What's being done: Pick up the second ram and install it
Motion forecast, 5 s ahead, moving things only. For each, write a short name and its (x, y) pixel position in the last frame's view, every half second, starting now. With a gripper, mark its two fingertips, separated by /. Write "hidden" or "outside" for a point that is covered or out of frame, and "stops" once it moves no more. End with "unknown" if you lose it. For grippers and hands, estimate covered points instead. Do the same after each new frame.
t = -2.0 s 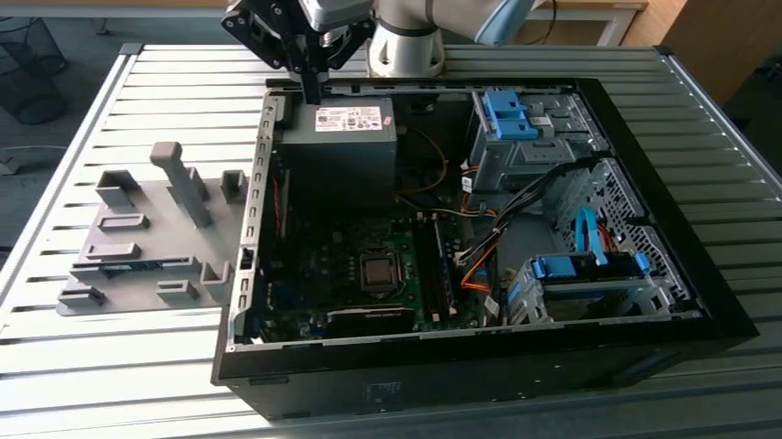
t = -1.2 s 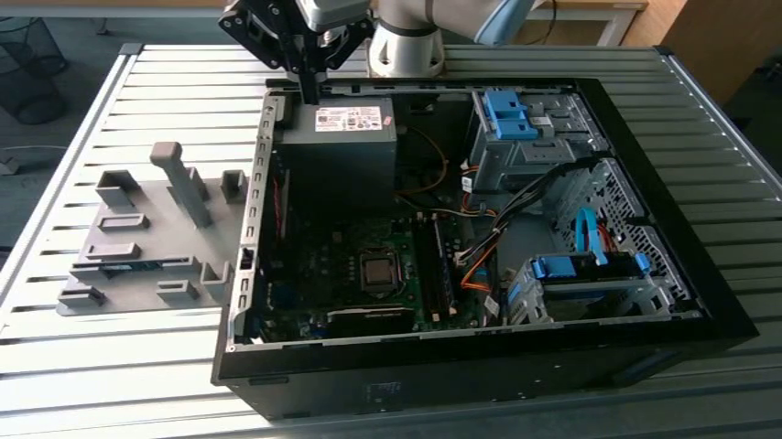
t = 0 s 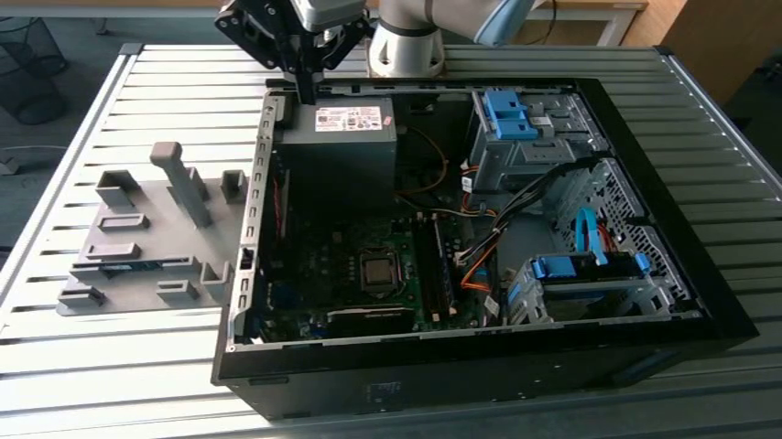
gripper: (311, 108)/(310, 108) (309, 108)/(309, 108) (308, 108)/(307, 108) (307, 108)/(306, 108) (306, 108)/(305, 108) (302, 109)/(301, 109) (297, 109)/(296, 109) (293, 109)/(293, 109) (290, 109)/(289, 109) stops

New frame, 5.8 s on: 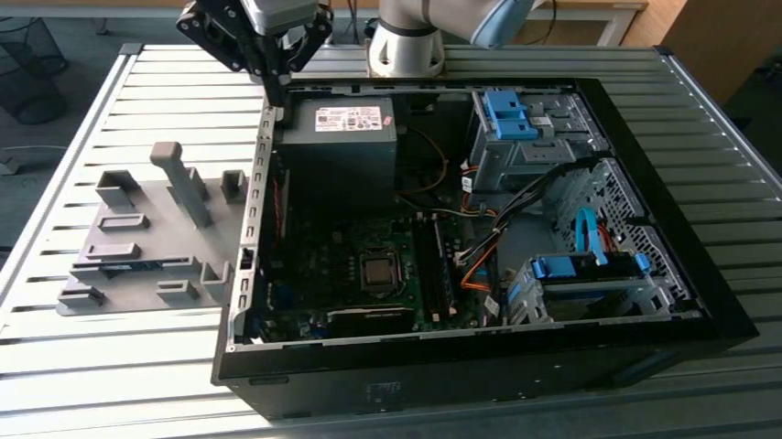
gripper: (280, 110)/(280, 110) (275, 111)/(275, 111) (271, 111)/(271, 111) (268, 111)/(267, 111) (264, 112)/(263, 112) (259, 112)/(259, 112) (255, 113)/(255, 113) (250, 113)/(250, 113) (245, 114)/(245, 114) (240, 114)/(239, 114) (235, 115)/(234, 114)

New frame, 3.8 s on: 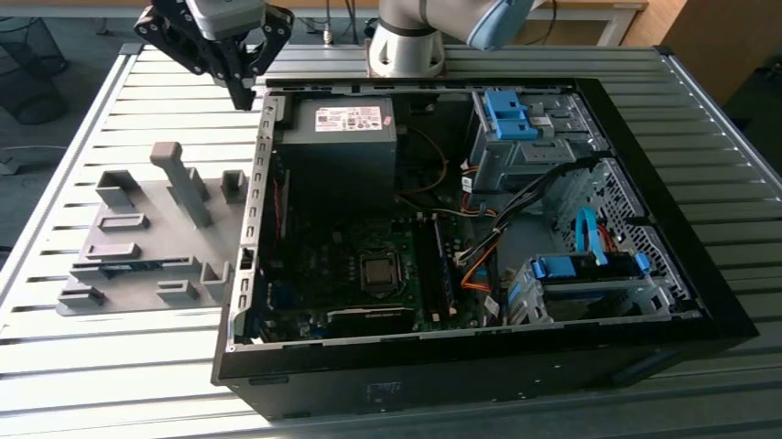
gripper: (247, 113)/(247, 113) (242, 114)/(242, 114) (237, 114)/(236, 114) (231, 115)/(231, 115) (225, 115)/(225, 115) (219, 116)/(219, 116) (213, 116)/(213, 116) (203, 116)/(203, 116) (194, 118)/(193, 118) (183, 123)/(183, 123) (176, 129)/(175, 129)

